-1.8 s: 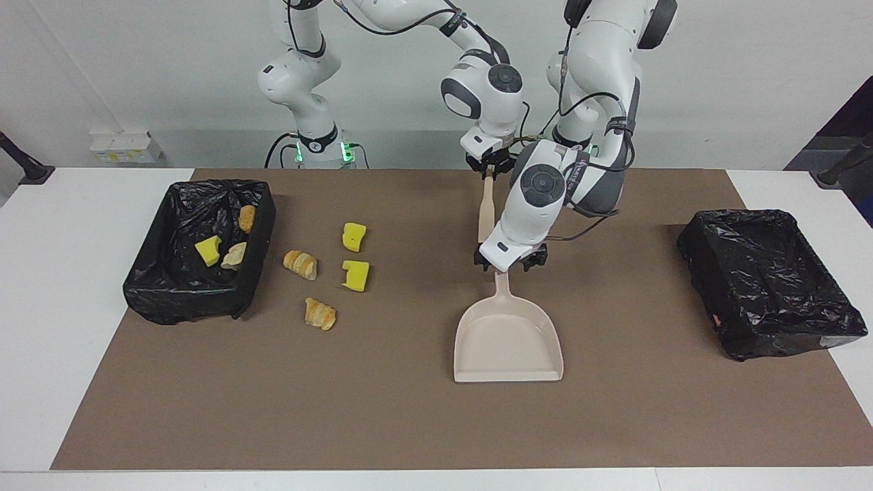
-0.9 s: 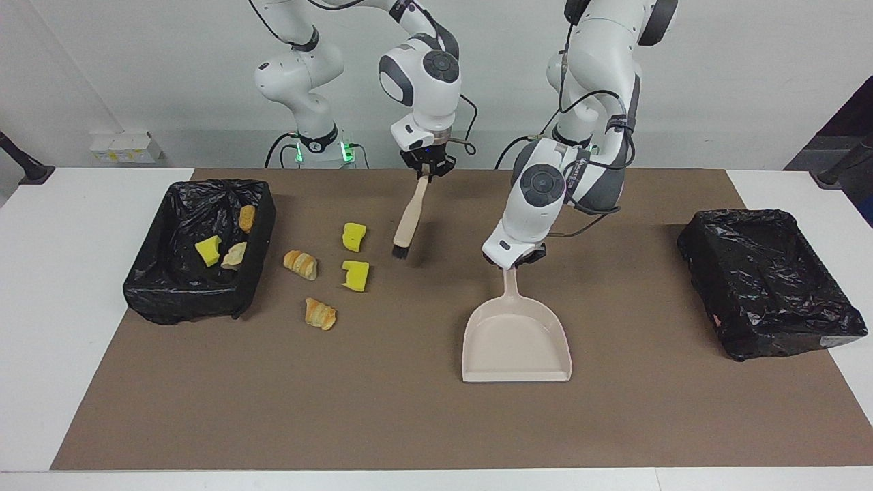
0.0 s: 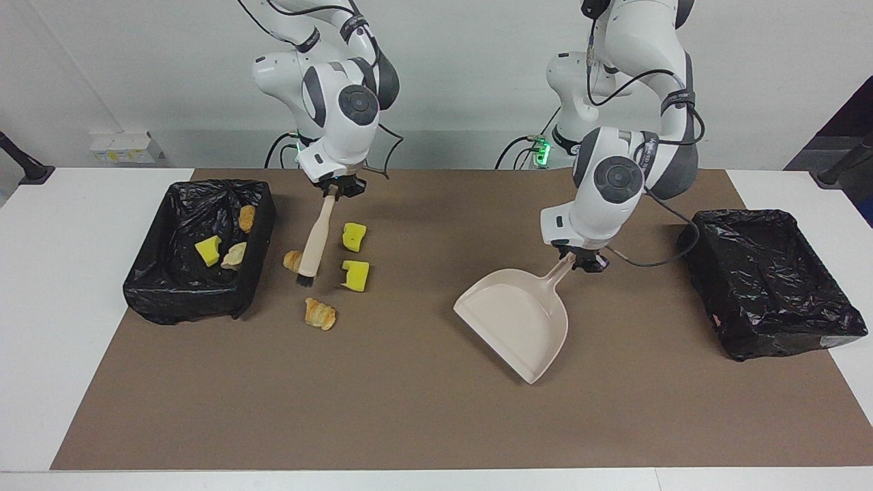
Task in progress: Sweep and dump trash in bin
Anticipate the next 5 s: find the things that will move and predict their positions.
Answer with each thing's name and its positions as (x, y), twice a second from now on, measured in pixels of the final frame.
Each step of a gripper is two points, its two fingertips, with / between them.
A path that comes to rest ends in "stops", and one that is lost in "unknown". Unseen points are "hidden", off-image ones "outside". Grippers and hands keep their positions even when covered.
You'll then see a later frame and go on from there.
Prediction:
beige hand brush: (316, 240) (284, 237) (289, 237) (317, 259) (341, 273) (342, 249) (335, 216) (356, 217) (376, 249) (403, 250) (386, 265)
beige dustpan: (517, 318) (540, 290) (521, 277) (492, 269) stops
yellow sponge piece: (353, 236) (353, 236) (353, 236) (353, 236) (353, 236) (353, 236) (353, 236) (356, 240) (377, 276) (412, 280) (417, 278)
yellow sponge piece: (355, 276) (355, 276) (355, 276) (355, 276) (361, 276) (363, 278) (363, 278) (363, 278) (377, 302) (391, 316) (391, 316)
small croissant: (300, 263) (300, 263) (301, 265) (318, 277) (354, 305) (359, 308) (359, 308) (359, 308) (359, 316) stops
small croissant: (319, 314) (319, 314) (319, 314) (326, 321) (346, 347) stops
robot's left gripper: (566, 258)/(577, 266) (603, 245)/(611, 256) (595, 251)/(600, 263) (556, 240)/(561, 250) (554, 238)/(559, 247) stops
robot's right gripper: (324, 195)/(334, 199) (297, 194)/(307, 198) (299, 194)/(308, 198) (325, 217)/(335, 219) (364, 235)/(374, 237) (351, 200)/(361, 202) (354, 171)/(363, 175) (377, 181)/(386, 185) (395, 212)/(404, 216) (421, 203)/(430, 205) (385, 220)/(395, 220)

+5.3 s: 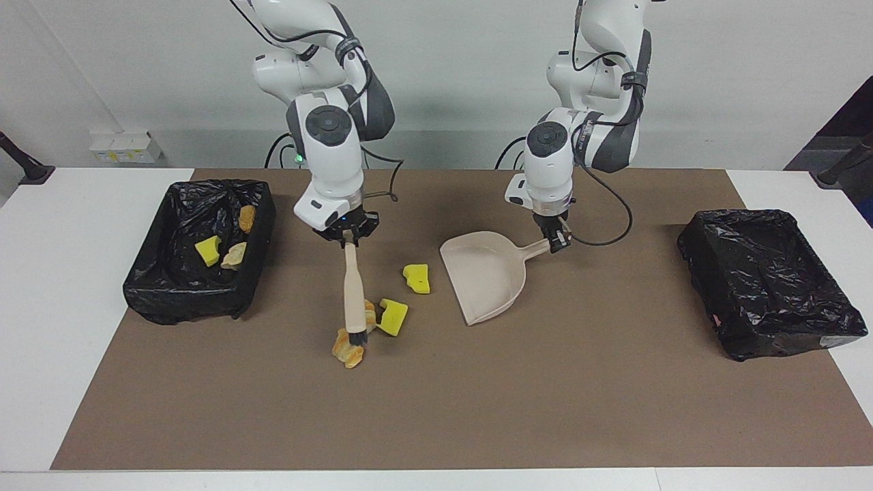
beige hand brush: (353, 292) (309, 316) (364, 300) (425, 273) (467, 247) (468, 244) (435, 262) (393, 306) (414, 314) (460, 282) (462, 256)
yellow sponge piece: (416, 277) (416, 277) (416, 277) (442, 254) (480, 250) (490, 252) (488, 255) (487, 256) (487, 256) (506, 275) (506, 279)
yellow sponge piece: (391, 316) (391, 316) (416, 310) (470, 292) (491, 291) (494, 291) (497, 296) (498, 297) (498, 297) (508, 296) (508, 294)
small croissant: (363, 318) (363, 318) (391, 307) (446, 281) (470, 271) (473, 272) (474, 278) (475, 280) (475, 280) (488, 269) (493, 263)
small croissant: (348, 348) (348, 348) (384, 340) (440, 314) (464, 299) (461, 299) (447, 306) (442, 308) (443, 308) (474, 284) (472, 279)
robot's right gripper: (345, 246)/(356, 244) (300, 269)/(311, 267) (349, 259)/(359, 257) (410, 233)/(420, 231) (446, 210)/(455, 207) (449, 208)/(458, 205) (431, 214)/(441, 212) (365, 263)/(376, 261) (385, 285)/(394, 282) (446, 246)/(455, 242) (438, 223)/(447, 221)

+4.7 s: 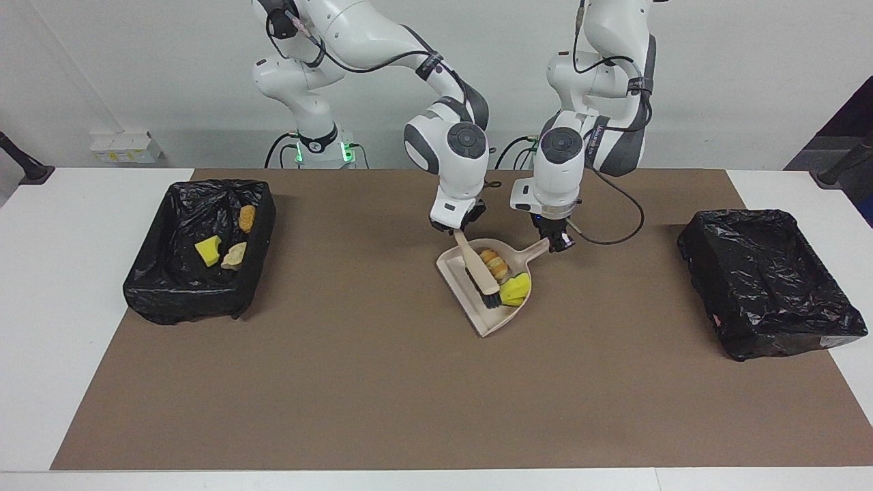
beige hand brush: (476, 267) (455, 250) (432, 228) (427, 216) (442, 196) (459, 194) (464, 199) stops
beige dustpan: (487, 281) (487, 281) (517, 292) (570, 279) (666, 258) (770, 240) (809, 216) (814, 224) (818, 232) stops
yellow sponge piece: (516, 284) (501, 277) (531, 285) (586, 272) (686, 253) (793, 234) (830, 211) (799, 243) (769, 275) stops
yellow sponge piece: (513, 295) (506, 293) (537, 303) (592, 292) (689, 273) (795, 254) (833, 228) (812, 251) (790, 274) (793, 275) (799, 276)
small croissant: (495, 263) (491, 263) (514, 272) (566, 259) (660, 238) (760, 220) (799, 198) (776, 224) (754, 250) (747, 252) (746, 252)
small croissant: (490, 271) (463, 282) (490, 291) (541, 278) (635, 257) (739, 242) (777, 220) (754, 237) (732, 255) stops
robot's left gripper: (545, 242)/(552, 251) (545, 242)/(553, 251) (567, 248)/(576, 256) (624, 232)/(634, 241) (728, 211)/(740, 221) (819, 185)/(832, 194) (868, 155)/outside outside outside outside outside
robot's right gripper: (451, 233)/(460, 230) (432, 214)/(442, 211) (410, 188)/(420, 186) (408, 174)/(418, 172) (430, 153)/(440, 153) (453, 156)/(462, 157) (458, 167)/(466, 167) (459, 168)/(468, 168) (452, 170)/(473, 170) (450, 172)/(483, 173) (392, 174)/(429, 178)

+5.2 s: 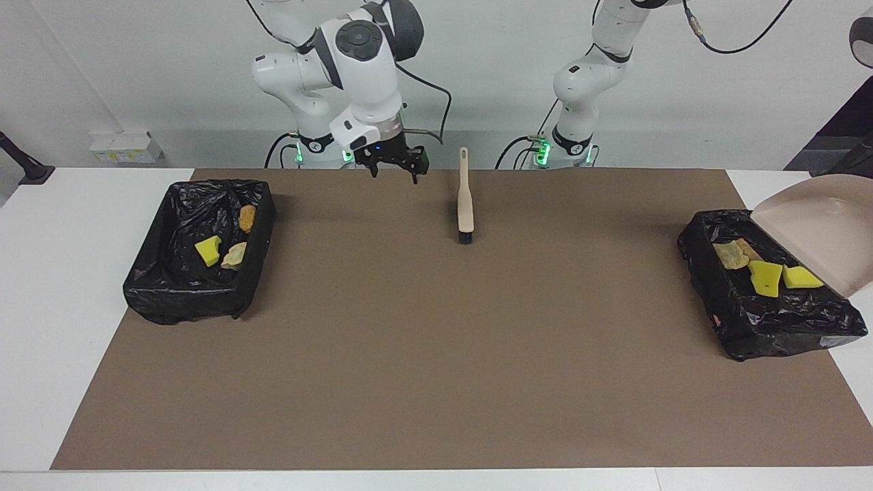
beige dustpan: (824, 229) (728, 271) (644, 304) (554, 321) (486, 323) (465, 319) stops
robot's left gripper: outside (780, 209)/(797, 218) (638, 231)/(653, 235) (536, 251)/(550, 252) (484, 254)/(497, 256) (468, 251)/(481, 253) (466, 252)/(482, 254) (490, 252)/(529, 251) (581, 253)/(622, 252) (640, 235)/(683, 237) (674, 188)/(720, 187)
robot's right gripper: (366, 175)/(404, 182) (284, 179)/(324, 186) (252, 176)/(295, 184) (241, 176)/(284, 184) (221, 171)/(266, 180) (217, 174)/(261, 182) stops

